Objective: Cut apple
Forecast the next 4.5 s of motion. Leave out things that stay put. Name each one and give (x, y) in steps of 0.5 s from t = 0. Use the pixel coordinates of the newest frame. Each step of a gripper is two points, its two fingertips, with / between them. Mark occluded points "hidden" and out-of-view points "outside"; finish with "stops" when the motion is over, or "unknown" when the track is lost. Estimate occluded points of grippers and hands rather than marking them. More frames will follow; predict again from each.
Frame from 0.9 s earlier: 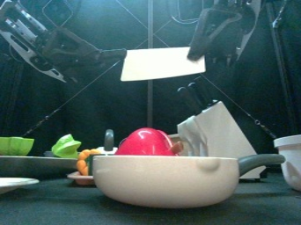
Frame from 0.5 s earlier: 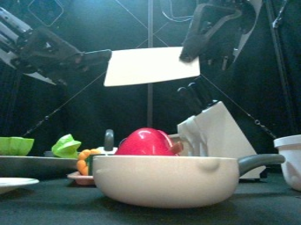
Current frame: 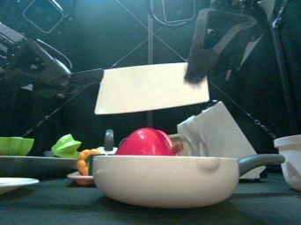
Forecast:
white cleaver with black handle: (142, 87) (150, 100) (151, 105) (153, 109) (155, 115) (156, 122) (157, 129) (158, 136) (158, 146) (159, 141)
left gripper: (70, 86)/(69, 89) (74, 95)/(73, 98) (76, 99)/(75, 102) (77, 103)/(76, 105) (78, 107)/(77, 110) (78, 113)/(78, 115) (77, 118)/(78, 120) (76, 124)/(77, 126) (76, 130)/(78, 131) (80, 119)/(81, 122)
right gripper: (192, 80)/(197, 79) (205, 94)/(209, 93) (207, 100)/(211, 98) (209, 105)/(212, 103) (211, 112)/(215, 110) (214, 122)/(218, 120) (217, 133)/(220, 130) (219, 143)/(222, 140) (218, 156)/(222, 153) (219, 154)/(223, 152)

